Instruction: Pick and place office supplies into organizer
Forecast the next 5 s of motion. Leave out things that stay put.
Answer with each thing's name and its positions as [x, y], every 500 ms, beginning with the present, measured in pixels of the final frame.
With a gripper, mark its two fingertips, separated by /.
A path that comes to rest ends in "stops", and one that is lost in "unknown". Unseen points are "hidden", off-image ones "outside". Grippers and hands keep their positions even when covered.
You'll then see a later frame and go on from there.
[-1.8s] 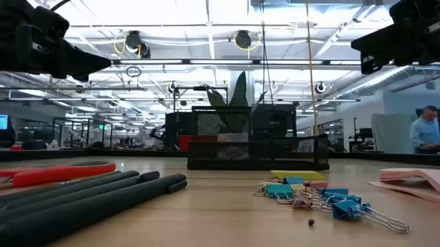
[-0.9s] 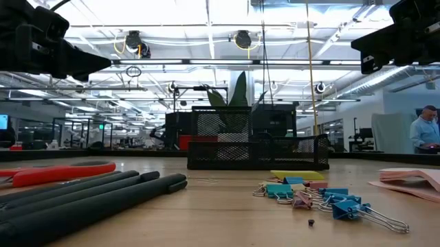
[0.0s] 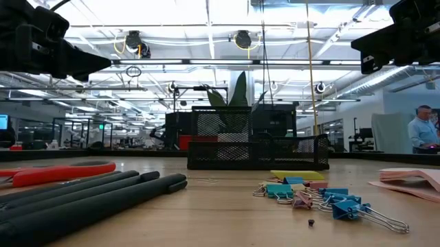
robot's left gripper: [111, 64]/[109, 63] [111, 64]/[109, 63] [111, 64]/[109, 63] [111, 64]/[109, 63] [111, 55]/[110, 54] [111, 43]/[109, 40] [109, 33]/[107, 30] [111, 35]/[109, 32] [106, 16]/[104, 13] [109, 25]/[107, 23] [111, 29]/[109, 27]
robot's right gripper: [352, 44]/[352, 44] [352, 44]/[352, 44] [352, 44]/[352, 44] [352, 44]/[352, 44] [352, 44]/[352, 44] [352, 42]/[352, 42] [357, 20]/[351, 24] [354, 7]/[345, 13] [378, 6]/[367, 13] [406, 49]/[371, 72] outside/[378, 106]

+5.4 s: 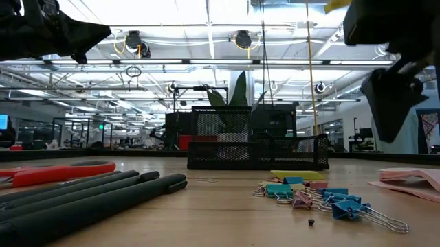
pink sticky note pad: [418, 183] [418, 186] [411, 185] [411, 186] [411, 172] [396, 148] [370, 120] [327, 105] [293, 109] [287, 133] [290, 147]
robot's right gripper: outside/[386, 141] outside/[389, 186] [439, 189]/[395, 188] [429, 190]/[407, 190] [396, 163]/[395, 163] [375, 109]/[375, 109] [346, 77]/[346, 77] [310, 65]/[310, 65] [279, 81]/[279, 81] [277, 108]/[277, 108] [279, 131]/[279, 131]

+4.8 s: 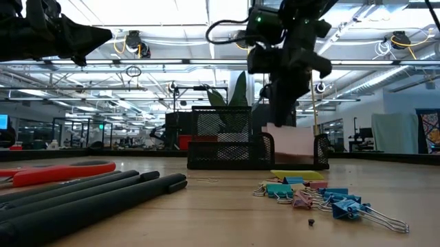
pink sticky note pad: [290, 143] [289, 153] [289, 161] stops
robot's left gripper: [113, 36]/[111, 34] [113, 36]/[111, 34] [113, 37]/[112, 35] [113, 40]/[112, 38] [113, 40]/[112, 38] [113, 40]/[112, 38] [122, 41]/[120, 39] [187, 46]/[185, 43] [244, 51]/[244, 49] [285, 104]/[286, 105] [290, 115]/[297, 111]
robot's right gripper: [279, 124]/[279, 124] [275, 134]/[274, 134] [275, 112]/[272, 113] outside outside [314, 15]/[314, 15] [327, 41]/[327, 41] [321, 30]/[321, 30] [321, 19]/[321, 20] [321, 21]/[321, 21] [323, 18]/[320, 20]

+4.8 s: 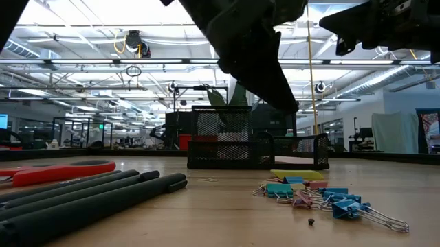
yellow sticky note pad: [297, 175] [297, 175] [297, 175] [297, 175] [297, 175] [306, 162] [313, 125] [294, 20] [232, 25] [225, 89] [222, 130]
robot's left gripper: [290, 113]/[293, 112] [294, 127]/[302, 127] [290, 160]/[298, 166] [284, 172]/[293, 178] [287, 176]/[290, 178] [294, 173]/[295, 175] [309, 115]/[310, 114] [285, 15]/[286, 12] [226, 28]/[227, 26] [222, 88]/[223, 89] [220, 128]/[220, 131]

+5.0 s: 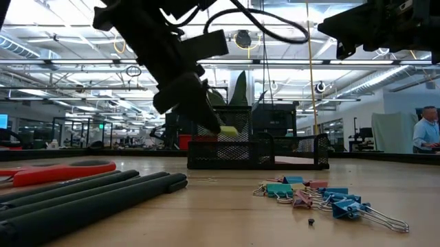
yellow sticky note pad: [222, 130] [222, 137] [221, 149] [221, 163] stops
robot's left gripper: [220, 128]/[220, 131] [220, 139]/[221, 142] [221, 137]/[222, 143] [237, 97]/[238, 103] outside [152, 34]/[152, 34] [117, 10]/[117, 10] [120, 3]/[120, 3] outside [120, 12]/[120, 12] [120, 12]/[119, 11]
robot's right gripper: [324, 21]/[319, 26] [324, 21]/[319, 26] [324, 21]/[319, 26] [324, 21]/[319, 26] [324, 24]/[319, 28] [322, 27]/[317, 31] [322, 30]/[317, 34] [326, 21]/[320, 25] [335, 9]/[327, 14] [338, 11]/[336, 12] [335, 15]/[334, 15]

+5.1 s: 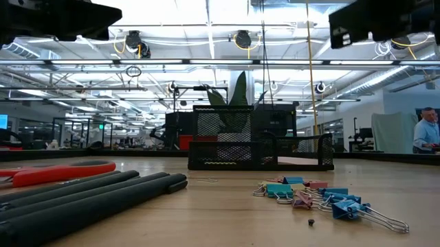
robot's right gripper: [331, 13]/[331, 13] [337, 13]/[336, 13] [349, 30]/[308, 52] [298, 94]/[260, 107] [332, 155]/[297, 157] [321, 170]/[291, 168] [328, 176]/[296, 175] [335, 198]/[302, 196] [346, 208]/[313, 203] [343, 212]/[314, 205] [335, 210]/[327, 208]

